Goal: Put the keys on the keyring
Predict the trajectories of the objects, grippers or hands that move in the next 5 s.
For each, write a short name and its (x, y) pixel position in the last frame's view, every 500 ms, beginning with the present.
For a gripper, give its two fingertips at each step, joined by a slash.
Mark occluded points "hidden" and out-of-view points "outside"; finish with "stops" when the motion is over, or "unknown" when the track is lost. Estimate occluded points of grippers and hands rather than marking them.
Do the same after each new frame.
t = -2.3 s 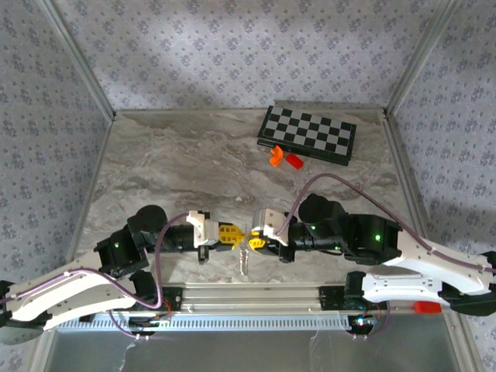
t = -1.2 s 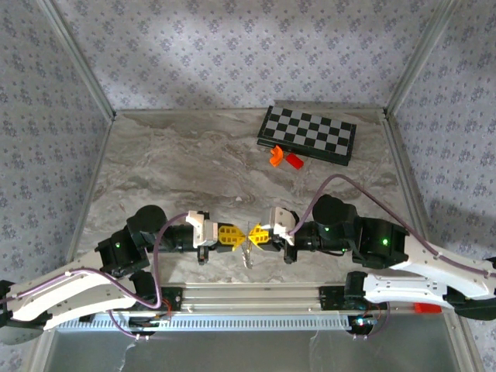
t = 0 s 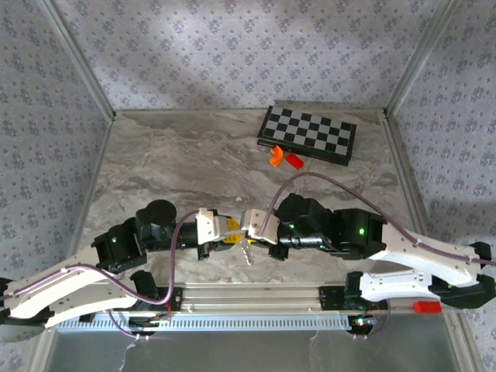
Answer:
robot's right gripper: (248, 235)/(248, 235) (248, 235)/(248, 235) (248, 235)/(248, 235) (250, 239)/(252, 226) (250, 240)/(251, 236) (250, 239)/(250, 238) (248, 244)/(251, 231) (245, 247)/(248, 235) (244, 242)/(245, 236) (246, 238)/(246, 238) (248, 238)/(248, 237)

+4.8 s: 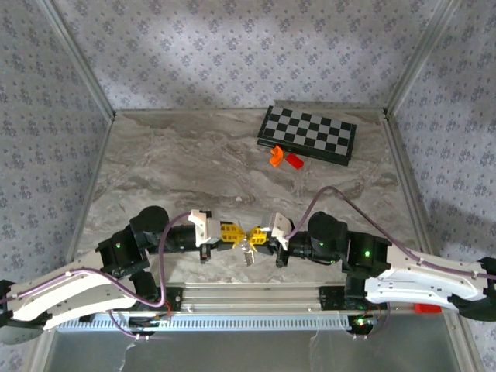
metal keyring plate with small rings: (245, 243) (246, 244) (246, 243) (247, 240) (252, 214) (264, 194) (251, 174) (244, 163) (241, 181) (244, 199) (251, 210)
key with yellow tag: (252, 244) (253, 243) (256, 239) (257, 232) (259, 207) hidden hidden hidden hidden hidden hidden
robot's left gripper: (244, 233)/(244, 233) (244, 234)/(244, 234) (243, 232)/(244, 233) (244, 230)/(244, 230) (229, 210)/(242, 242) (219, 205)/(239, 232) (224, 207)/(244, 233) (226, 208)/(245, 233) stops
robot's right gripper: (247, 238)/(248, 237) (250, 236)/(250, 236) (254, 232)/(254, 232) (255, 228)/(255, 228) (258, 204)/(259, 204) (266, 180)/(266, 180) (255, 162)/(255, 162) (243, 152)/(243, 152) (246, 172)/(246, 172) (260, 202)/(260, 202) (269, 224)/(269, 224)

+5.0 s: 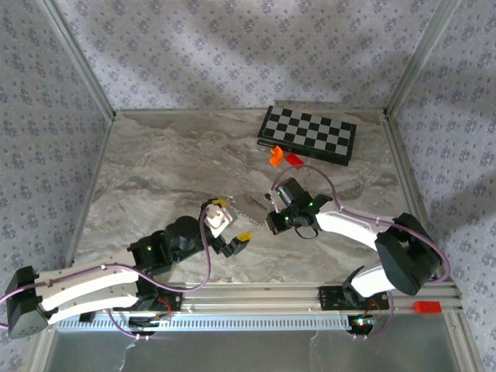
robot's left gripper: (228, 206)/(248, 230) (228, 206)/(248, 230) (227, 205)/(248, 229) (199, 190)/(228, 205) (156, 186)/(188, 190) (144, 189)/(175, 191) (137, 194)/(166, 193) (139, 188)/(167, 186) (138, 180)/(166, 178) stops
robot's right gripper: (269, 224)/(269, 224) (272, 237)/(274, 237) (273, 235)/(282, 232) (286, 213)/(311, 204) (319, 197)/(351, 196) (330, 203)/(361, 203) (330, 207)/(360, 206) (332, 200)/(362, 200) (330, 193)/(358, 193) (328, 183)/(355, 183) (335, 174)/(361, 177)

